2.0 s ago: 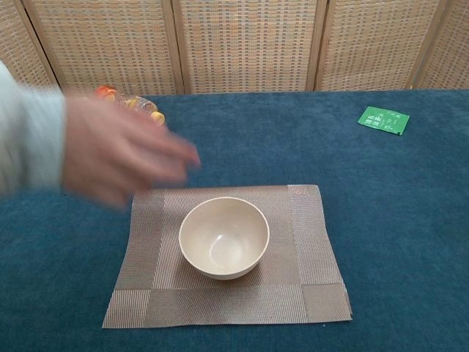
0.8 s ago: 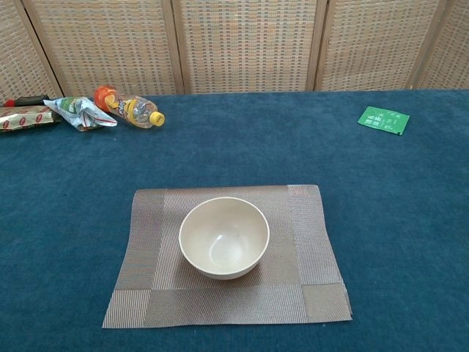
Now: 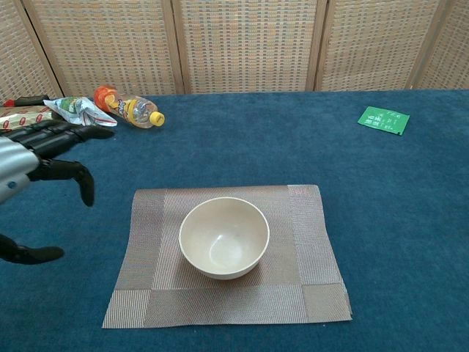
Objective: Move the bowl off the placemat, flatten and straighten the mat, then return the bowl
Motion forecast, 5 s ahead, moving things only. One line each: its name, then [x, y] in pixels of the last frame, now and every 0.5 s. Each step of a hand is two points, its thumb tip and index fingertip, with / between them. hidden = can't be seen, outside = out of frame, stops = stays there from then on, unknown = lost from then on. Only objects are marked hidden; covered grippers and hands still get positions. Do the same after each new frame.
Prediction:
beige bowl: [224, 238] [224, 238] [224, 238] [232, 233] [204, 209] [112, 175] [28, 192] [2, 186] [0, 161] [33, 171] [24, 182]
left robot hand: [62, 252]/[89, 204] [153, 275]/[182, 231] [180, 279]/[206, 243] [203, 267]/[202, 255] [180, 246]/[166, 241] [92, 213]/[73, 208] [6, 226]/[0, 219] outside outside outside outside

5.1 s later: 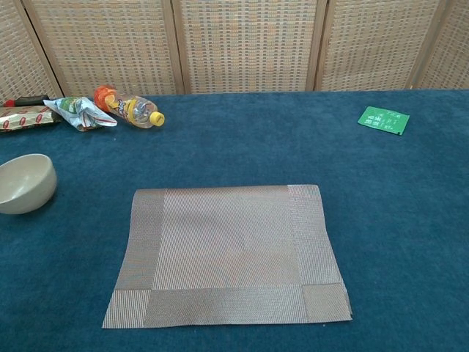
brown woven placemat: [226, 255] [226, 255] [226, 255] [226, 255] [227, 255] [231, 253] [231, 254] [229, 255] [227, 252] [221, 233] [219, 192]
left robot hand: outside [0, 235]/[45, 149] [45, 298]/[108, 203] [81, 325]/[145, 239] [101, 328]/[162, 256] [122, 320]/[175, 264] [129, 311]/[167, 272] [133, 292]/[142, 277] [139, 239]/[144, 230] [149, 141]/[151, 131] [148, 97]/[152, 77]

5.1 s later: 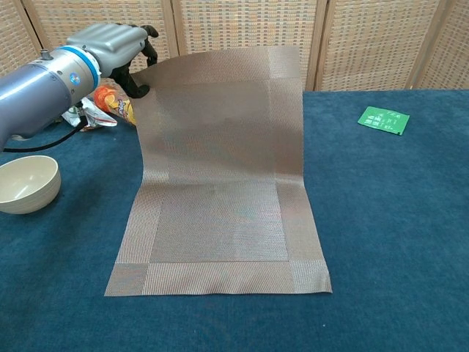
brown woven placemat: [219, 183] [220, 199] [220, 208] [220, 208] [220, 208] [220, 208] [220, 208] [220, 208] [219, 208] [216, 205] [216, 205]
left robot hand: [147, 89]/[152, 66] [131, 121]/[147, 65] [50, 150]/[77, 69] outside outside outside outside outside outside outside outside
right robot hand: outside outside outside outside [432, 279]/[405, 179] [349, 335]/[299, 225] [310, 316]/[268, 211] [301, 299]/[267, 202] [296, 296]/[257, 205] [293, 235]/[260, 181] [288, 244]/[277, 225]

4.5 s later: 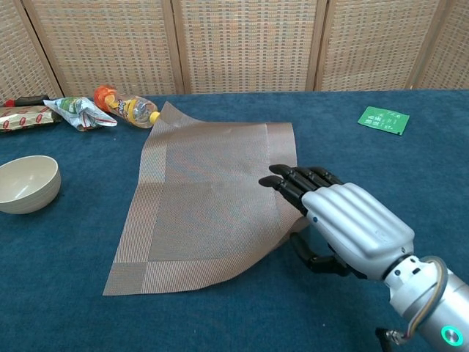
brown woven placemat: [216, 205] [216, 205] [216, 204] [249, 217] [303, 218] [339, 197] [347, 194] [348, 198] stops
left robot hand: outside outside outside outside outside outside outside outside [46, 170]/[75, 83] [143, 176]/[184, 102] [191, 180]/[231, 117]
right robot hand: [293, 235]/[260, 181] [288, 244]/[277, 225] [290, 252]/[287, 245] [356, 254]/[351, 244] [435, 208]/[429, 197] [463, 122]/[457, 96] [468, 96]/[461, 43] outside outside outside outside

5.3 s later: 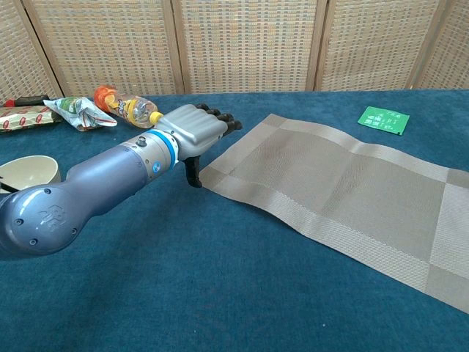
brown woven placemat: [348, 198] [348, 198] [351, 198] [357, 198] [358, 198] [350, 199] [326, 201] [298, 209] [262, 234] [240, 243] [232, 249]
left robot hand: [200, 186]/[240, 127] [204, 192]/[247, 139] [212, 184]/[253, 141] [230, 168]/[261, 138] [239, 163]/[251, 156] [236, 155]/[242, 153] [218, 151]/[224, 151] [190, 165]/[196, 169] [159, 222]/[165, 228] [137, 237]/[143, 243] [97, 267]/[180, 202]

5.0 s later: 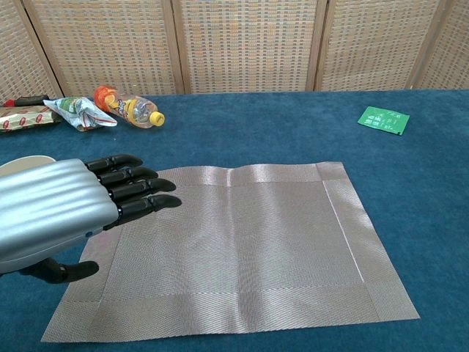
beige bowl: [23, 184] [23, 184] [23, 184] [23, 184] [23, 184] [21, 184] [29, 173] [85, 165] [180, 183] [227, 212] [218, 209]
left robot hand: [97, 267]/[180, 202] [32, 250]/[113, 153] outside outside [0, 221]/[4, 200] [6, 217]/[2, 201] [19, 208]/[10, 195] [73, 201]/[60, 192] [160, 217]/[152, 209] [203, 242]/[202, 235] [191, 238]/[228, 189]

